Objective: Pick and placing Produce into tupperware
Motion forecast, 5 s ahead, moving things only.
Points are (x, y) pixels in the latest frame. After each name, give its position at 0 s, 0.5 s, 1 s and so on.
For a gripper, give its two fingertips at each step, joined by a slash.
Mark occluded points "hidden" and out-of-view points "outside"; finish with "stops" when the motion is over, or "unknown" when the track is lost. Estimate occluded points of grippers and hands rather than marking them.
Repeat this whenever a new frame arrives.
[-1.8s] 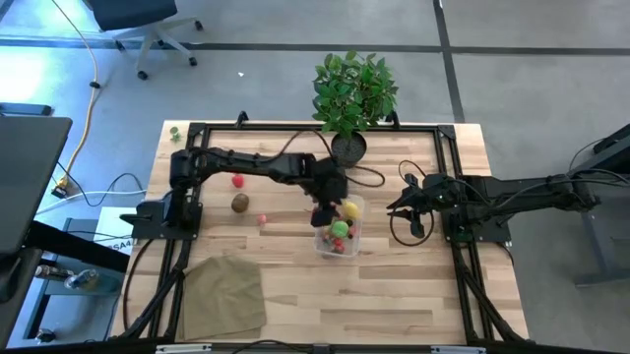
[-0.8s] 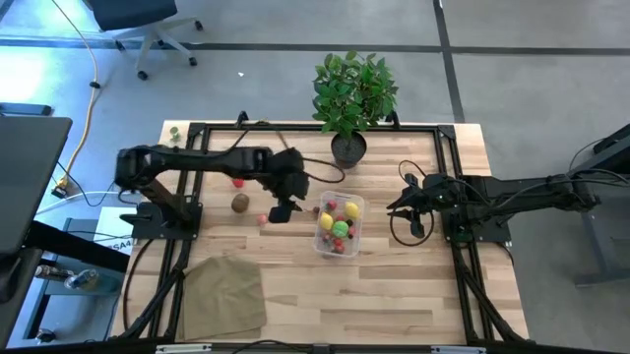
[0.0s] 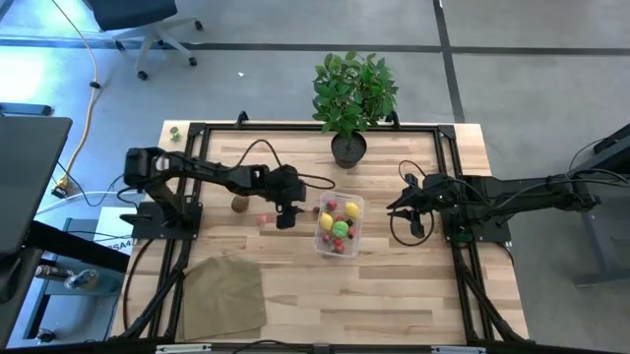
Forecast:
robot's left gripper: (304, 202)/(304, 211) (313, 205)/(311, 214) (318, 206)/(316, 216) (318, 207)/(316, 216) (317, 207)/(315, 217) (317, 208)/(316, 217) (318, 209)/(317, 218) (318, 211)/(317, 216) (317, 210)/(316, 214) (313, 193)/(312, 198) (324, 185)/(323, 190)

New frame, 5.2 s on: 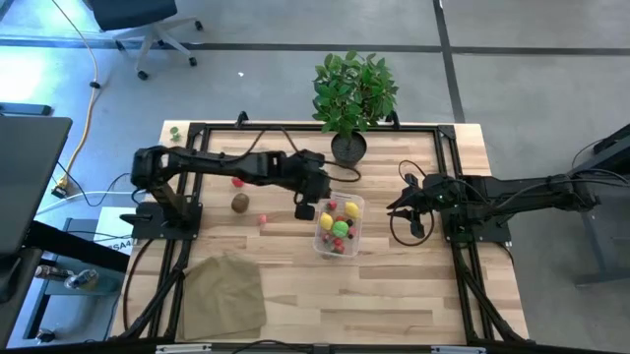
robot's left gripper: (330, 191)/(329, 196) (338, 212)/(337, 216) (339, 215)/(337, 220) (339, 215)/(337, 221) (339, 215)/(337, 222) (317, 199)/(316, 205) (283, 192)/(282, 199) (262, 206)/(263, 211) (261, 204)/(262, 215) (261, 210)/(262, 222) (263, 215)/(264, 227)

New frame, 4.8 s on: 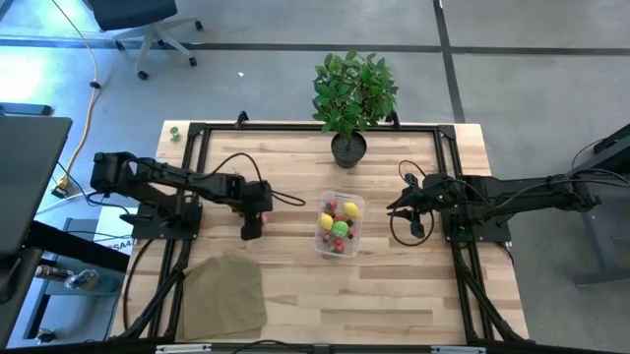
small pink fruit: (262, 219) (262, 219) (262, 218) (264, 217) (280, 211) (305, 200) (328, 201) (339, 215) (339, 215) (339, 214) hidden
robot's left gripper: (262, 213)/(262, 225) (264, 215)/(264, 227) (263, 215)/(263, 222) (263, 215)/(264, 220) (282, 211)/(282, 217) (313, 193)/(313, 200) (335, 200)/(334, 206) (340, 214)/(338, 220) (337, 215)/(336, 221) (337, 214)/(335, 222) (334, 211)/(331, 221)

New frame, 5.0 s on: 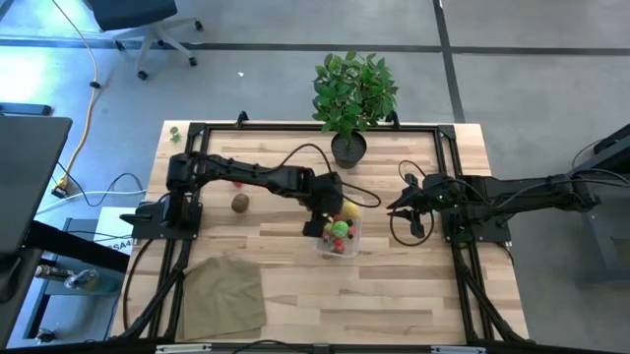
robot's left gripper: (334, 211)/(331, 221) (295, 185)/(295, 195) (252, 167)/(256, 177) (246, 195)/(251, 202) (237, 191)/(244, 197) (232, 191)/(246, 203) (231, 195)/(246, 207) (234, 197)/(249, 209) (235, 197)/(250, 209) (236, 201)/(250, 212) (238, 203)/(249, 210)

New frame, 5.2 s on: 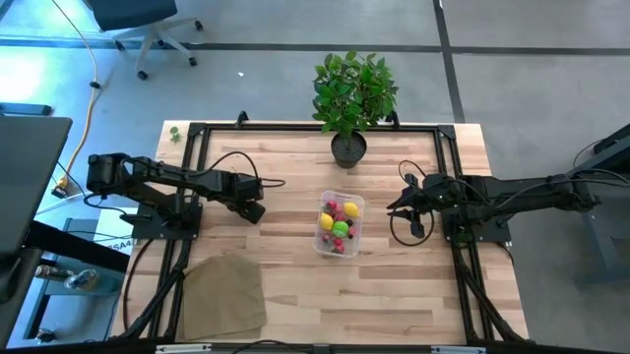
brown kiwi: hidden hidden hidden (318, 174) (327, 193) (337, 212) stops
robot's left gripper: (238, 202)/(249, 210) (241, 196)/(252, 203) (269, 167)/(279, 177) (324, 174)/(327, 189) (341, 207)/(340, 219) (338, 204)/(338, 214) (326, 199)/(328, 207) (287, 156)/(291, 165) (241, 164)/(250, 168) (230, 182)/(239, 180) (229, 180)/(238, 178)

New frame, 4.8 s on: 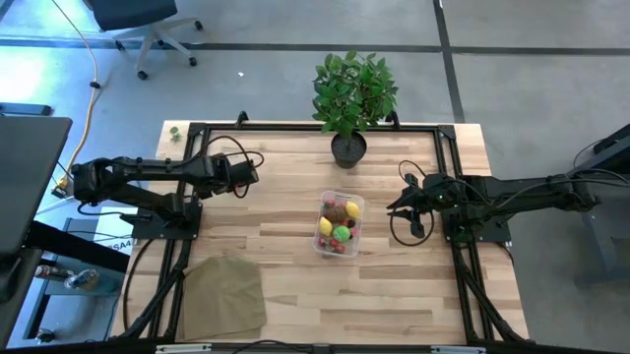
red strawberry: hidden (239, 182) (242, 185) (245, 188) (247, 190) (246, 189) (244, 189) (244, 189) (244, 188) (254, 168) (293, 178)
robot's left gripper: (229, 183)/(238, 180) (236, 178)/(244, 176) (235, 180)/(246, 178) (236, 185)/(255, 184) (238, 191)/(255, 191) (239, 192)/(251, 192) (239, 191)/(250, 191) (239, 192)/(249, 191) (239, 192)/(249, 191) (253, 170)/(263, 171) (292, 143)/(299, 151)

